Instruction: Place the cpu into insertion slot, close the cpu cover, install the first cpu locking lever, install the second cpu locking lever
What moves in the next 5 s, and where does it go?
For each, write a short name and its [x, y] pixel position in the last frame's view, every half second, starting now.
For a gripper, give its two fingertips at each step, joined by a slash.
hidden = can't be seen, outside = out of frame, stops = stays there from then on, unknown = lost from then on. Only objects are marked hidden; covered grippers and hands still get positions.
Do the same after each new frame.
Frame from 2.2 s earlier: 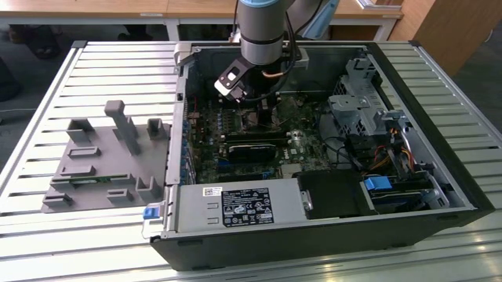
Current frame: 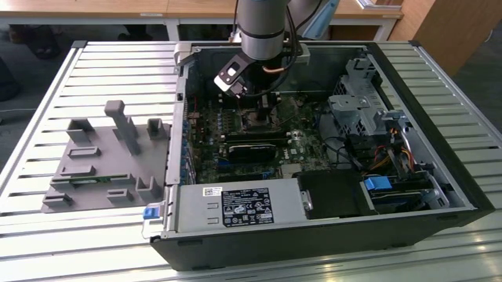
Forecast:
gripper: [262, 123]/[260, 114] [261, 120]/[261, 117] [261, 118]/[261, 118] [261, 118]/[261, 118] [261, 118]/[261, 117] [261, 117]/[261, 117] [261, 116]/[261, 116] [262, 114]/[262, 113] stops

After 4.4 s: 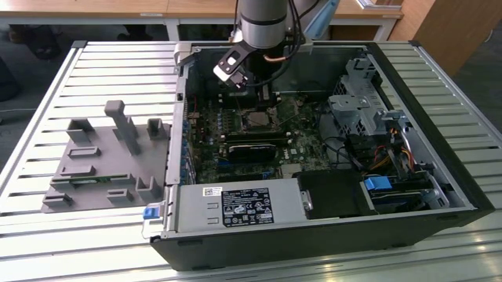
gripper: [262, 112]/[262, 112] [262, 111]/[262, 110] [262, 109]/[262, 109] [263, 108]/[262, 107] [263, 106]/[263, 106] [263, 105]/[263, 105] [263, 103]/[263, 103] [263, 102]/[263, 101] stops

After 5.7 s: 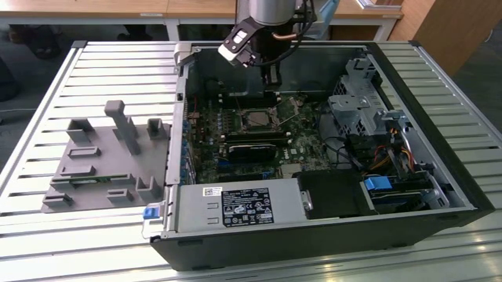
gripper: [268, 99]/[268, 98] [271, 98]/[271, 98] [274, 98]/[274, 98] [276, 98]/[276, 98] [278, 98]/[278, 98] [281, 98]/[281, 98] [283, 98]/[283, 98] [284, 98]/[284, 98] [286, 98]/[286, 98] stops

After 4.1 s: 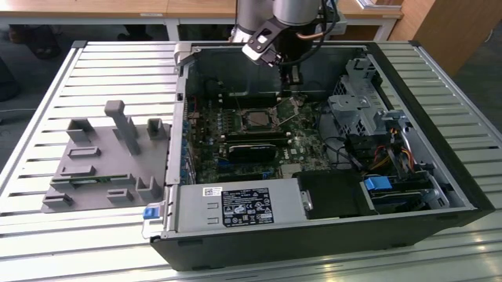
gripper: [286, 98]/[286, 98] [288, 98]/[288, 98] [290, 98]/[290, 98] [293, 98]/[293, 98] [295, 99]/[295, 99] [296, 100]/[296, 100] [298, 101]/[298, 101] [299, 102]/[299, 101] stops

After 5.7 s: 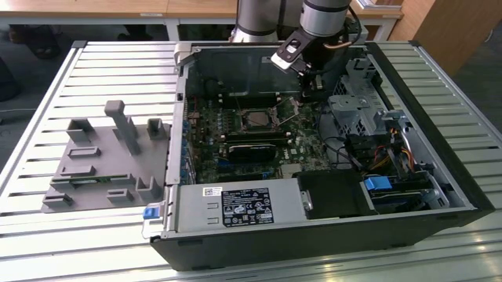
metal CPU socket cover: [287, 109] [287, 109] [287, 109] [287, 109] [286, 108] [284, 107] [282, 106] [278, 105] [274, 105] [264, 113] [258, 118]
gripper: [304, 103]/[304, 103] [304, 104]/[304, 104] [305, 105]/[305, 105] [305, 106]/[305, 106] [303, 107]/[303, 107] [299, 107]/[299, 107] [294, 107]/[294, 107] [288, 107]/[288, 107] [281, 108]/[281, 107] [276, 108]/[276, 108] [273, 109]/[273, 108]

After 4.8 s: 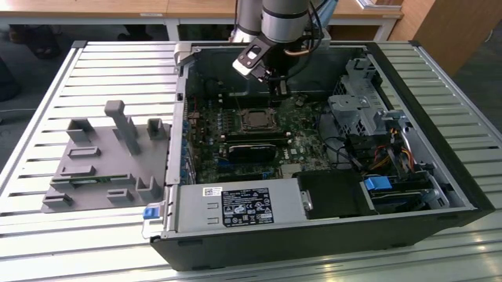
gripper: [274, 108]/[274, 108] [272, 109]/[272, 109] [269, 109]/[269, 109] [267, 109]/[267, 109] [265, 109]/[265, 109] [263, 109]/[263, 109] stops

